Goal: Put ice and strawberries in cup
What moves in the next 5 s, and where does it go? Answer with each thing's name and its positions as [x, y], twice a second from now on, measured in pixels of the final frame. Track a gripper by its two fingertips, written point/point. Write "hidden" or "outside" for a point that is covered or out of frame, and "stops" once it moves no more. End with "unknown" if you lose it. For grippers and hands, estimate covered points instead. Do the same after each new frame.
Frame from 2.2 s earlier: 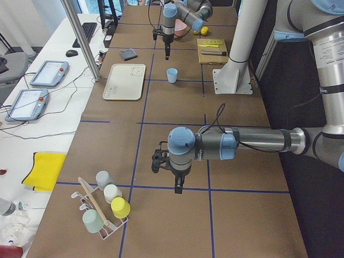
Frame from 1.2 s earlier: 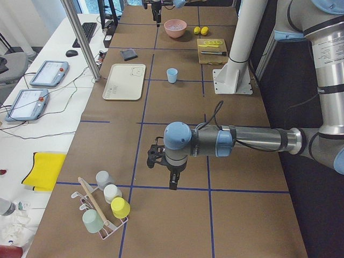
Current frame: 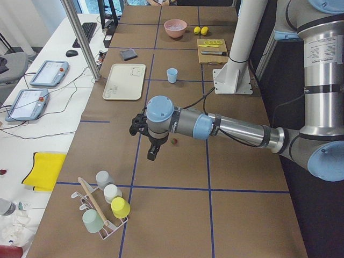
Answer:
small red strawberry: [174, 141] [174, 141] [174, 141] [174, 141] hidden hidden hidden hidden [174, 141] [176, 125] [177, 108]
right gripper: [150, 160]/[153, 157] [156, 153]/[158, 150] [161, 146]/[163, 143] [167, 139]/[168, 136] [169, 142]/[170, 138] [170, 145]/[172, 140] [172, 147]/[174, 142] [173, 145]/[174, 142] [174, 144]/[175, 141] [175, 127]/[176, 125] [177, 110]/[178, 107]

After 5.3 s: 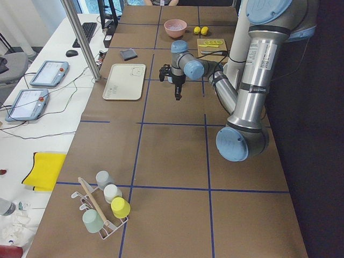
right gripper: [177, 100]/[178, 98] [176, 88]/[177, 86] [175, 76]/[175, 75] [174, 70]/[175, 69] [174, 70]/[174, 68] [174, 70]/[174, 67] [172, 73]/[174, 70] [170, 80]/[172, 76] [167, 88]/[171, 81] [155, 117]/[163, 106] [150, 161]/[157, 150]

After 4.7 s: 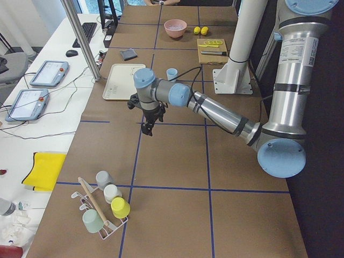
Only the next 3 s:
right gripper: [147, 135]/[158, 122] [151, 175]/[157, 166] [150, 183]/[155, 174] [150, 191]/[154, 182] [151, 195]/[154, 185] [152, 197]/[155, 187] [152, 197]/[155, 188]

